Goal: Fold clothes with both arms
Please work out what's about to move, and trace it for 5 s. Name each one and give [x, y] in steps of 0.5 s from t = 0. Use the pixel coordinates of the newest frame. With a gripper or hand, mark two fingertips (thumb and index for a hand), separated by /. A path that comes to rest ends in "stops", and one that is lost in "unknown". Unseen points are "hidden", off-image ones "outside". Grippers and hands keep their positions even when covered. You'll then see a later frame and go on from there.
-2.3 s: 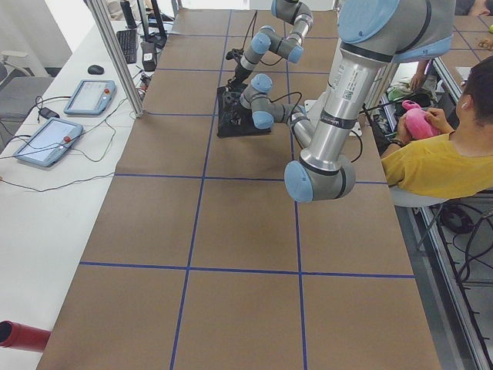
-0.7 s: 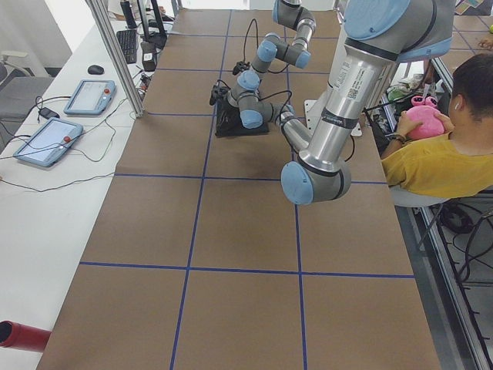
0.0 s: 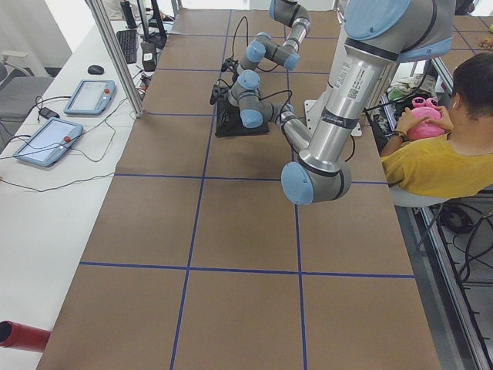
hand on the left: [425, 118]/[410, 109] [427, 122]/[413, 110] [429, 123]/[414, 111] [429, 123]/[414, 112] outside outside outside outside outside [412, 122]/[408, 116] [420, 122]/[408, 118]
robot's left gripper: [220, 126]/[224, 111] [221, 124]/[225, 109] [223, 123]/[227, 107] [224, 124]/[229, 109] [213, 136]/[223, 123] [208, 172]/[218, 154] [188, 225]/[203, 205] [191, 259]/[206, 236] [198, 266]/[213, 242] [208, 275]/[222, 250] [215, 279]/[228, 254]
robot's right gripper: [231, 99]/[231, 99] [210, 101]/[210, 101] [201, 100]/[201, 99] [201, 88]/[207, 80] [221, 52]/[224, 42] [234, 23]/[233, 14] [250, 10]/[248, 1] [259, 9]/[258, 1] stops

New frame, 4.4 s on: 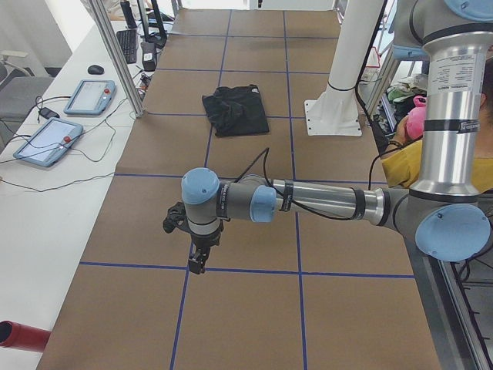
hand on the left: [410, 122]/[408, 116] [418, 122]/[408, 117] outside outside outside [427, 126]/[429, 120] [426, 127]/[428, 122] [424, 129]/[427, 124] stops
robot's left gripper: [204, 272]/[217, 247] [214, 279]/[227, 253] [216, 281]/[229, 255] [229, 279]/[239, 252] [233, 281]/[242, 253] stops

